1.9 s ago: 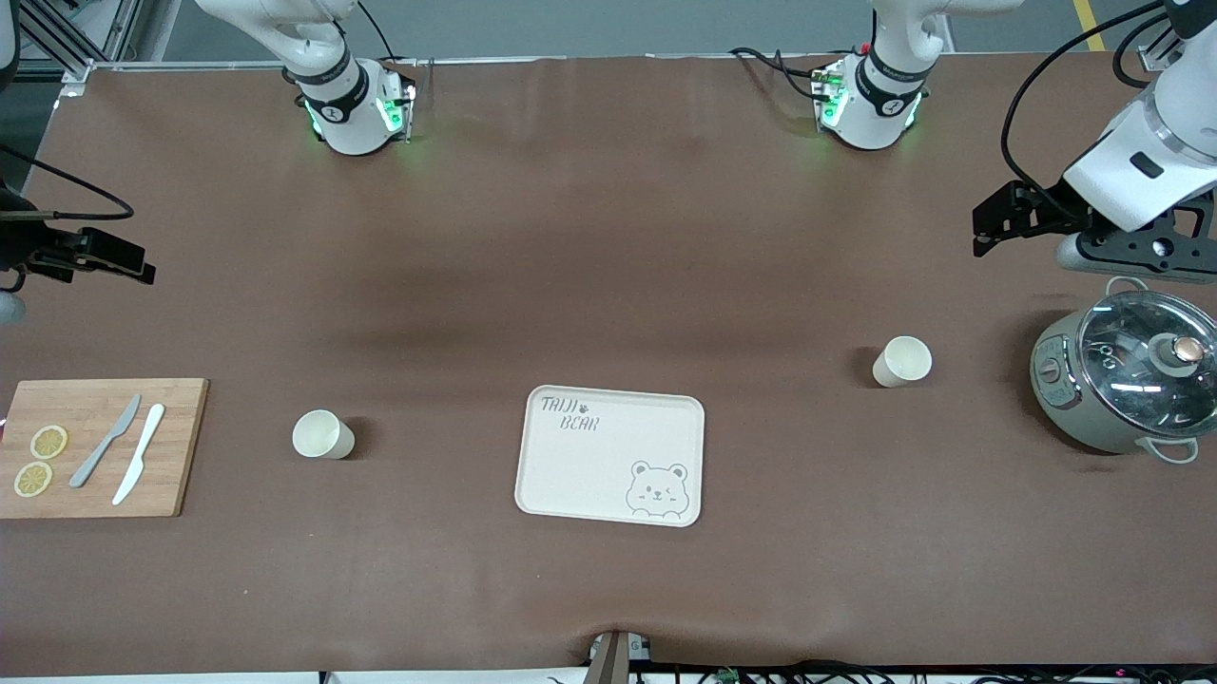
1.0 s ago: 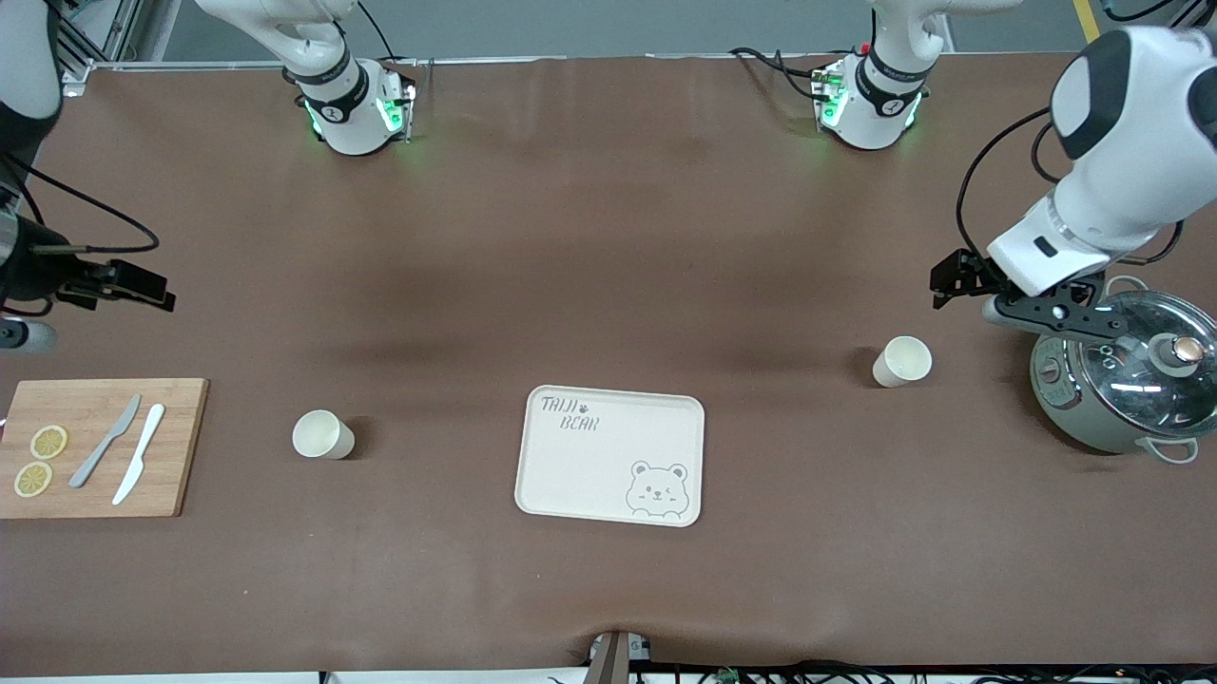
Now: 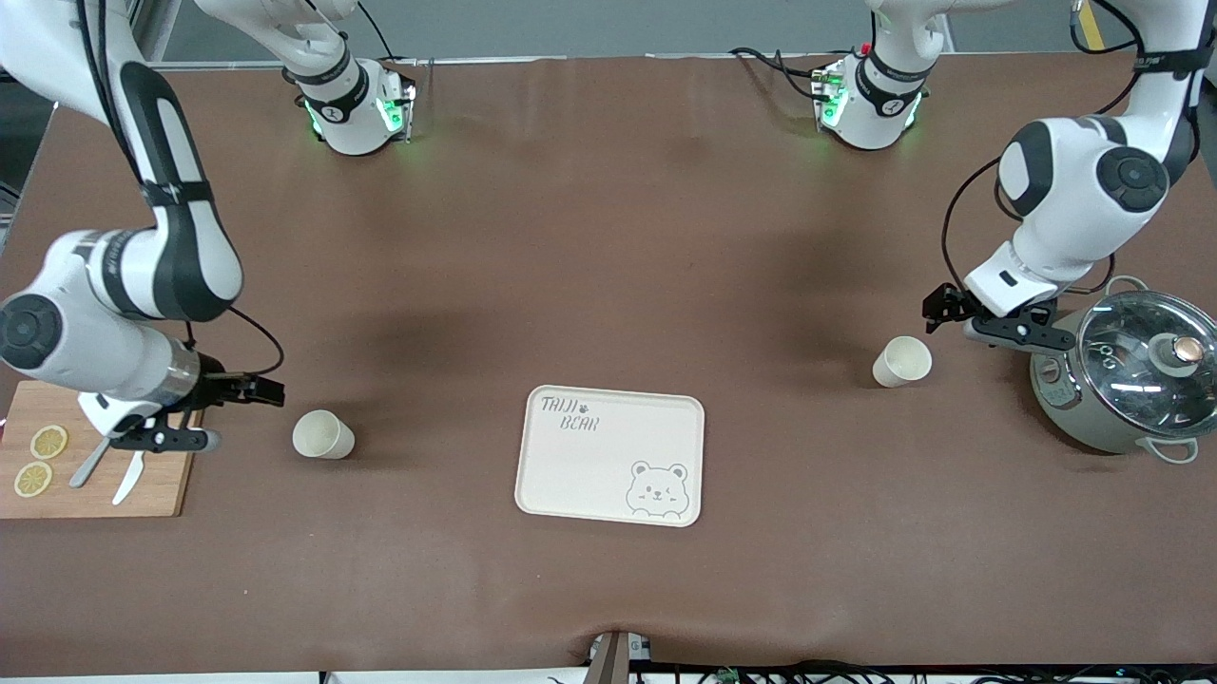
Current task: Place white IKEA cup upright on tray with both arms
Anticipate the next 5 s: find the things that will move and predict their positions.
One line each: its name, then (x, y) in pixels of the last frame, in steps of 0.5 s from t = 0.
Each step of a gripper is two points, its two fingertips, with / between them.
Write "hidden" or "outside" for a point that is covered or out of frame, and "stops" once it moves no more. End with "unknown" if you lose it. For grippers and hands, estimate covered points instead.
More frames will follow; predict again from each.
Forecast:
white cup: (323, 435) (323, 435) (323, 435) (323, 435) (323, 437) (323, 438) (334, 438) (390, 436) (471, 427) (525, 420) (548, 426)
white cup: (901, 361) (901, 361) (901, 361) (899, 362) (880, 372) (862, 382) (827, 393) (751, 406) (690, 416) (666, 419) (660, 421)
robot's left gripper: (930, 330)/(988, 341) (913, 352)/(966, 363) (906, 358)/(957, 369) (910, 363)/(949, 371) (925, 369)/(928, 370) (903, 385)/(906, 385) (849, 399)/(852, 399) (754, 408)/(757, 408) (704, 420)/(707, 419) (679, 423)/(682, 423) (678, 425)/(681, 424)
robot's right gripper: (224, 400)/(279, 401) (245, 425)/(298, 425) (257, 435)/(308, 436) (275, 439)/(325, 439) (290, 441)/(322, 441) (308, 443)/(310, 443) (319, 443)/(321, 443) (372, 439)/(375, 439) (459, 423)/(461, 424) (520, 421)/(522, 422) (539, 427)/(541, 428)

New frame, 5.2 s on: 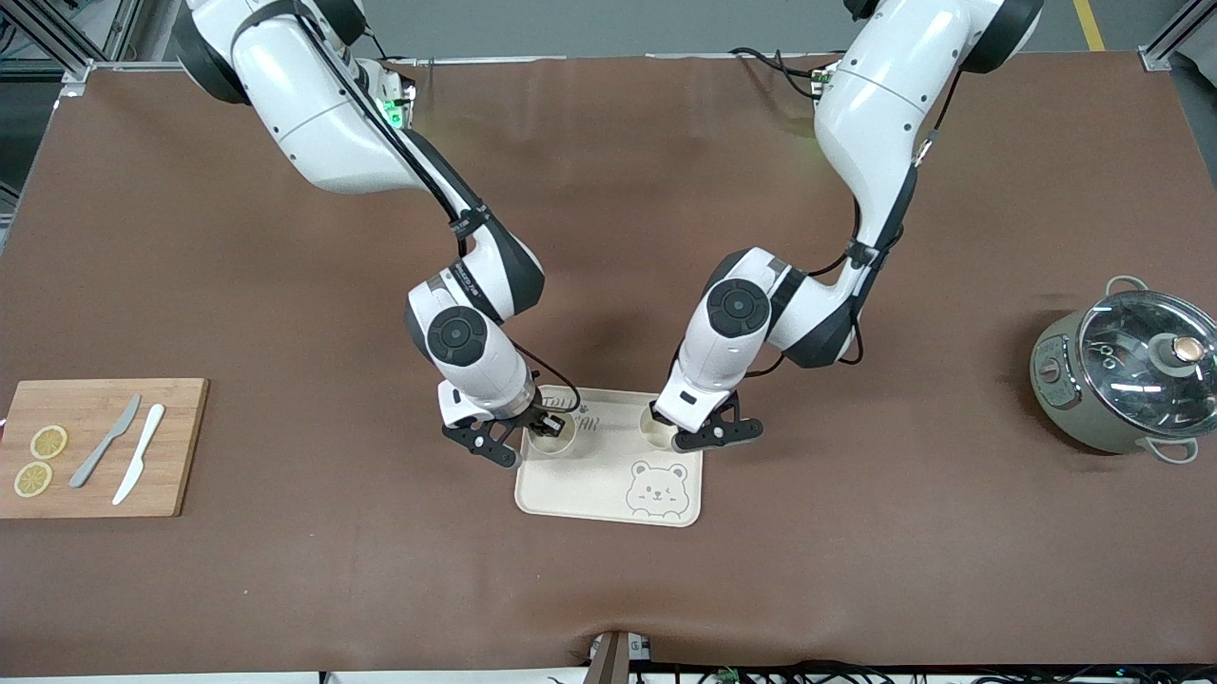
robot's left gripper: (679, 425)/(682, 425) (684, 428)/(687, 428) (677, 433)/(699, 429) (666, 430)/(718, 419) (709, 428)/(767, 414) (811, 464)/(873, 456) (867, 432)/(938, 431) (961, 405)/(1032, 408) (982, 299)/(1060, 302) (997, 284)/(1077, 286) (1011, 231)/(1096, 233)
robot's right gripper: (540, 429)/(542, 430) (546, 429)/(548, 430) (531, 426)/(555, 438) (516, 422)/(560, 443) (507, 414)/(553, 437) (466, 361)/(519, 386) (364, 301)/(426, 324) (238, 255)/(305, 270) (106, 241)/(176, 250) (95, 249)/(165, 256) (97, 250)/(167, 256)

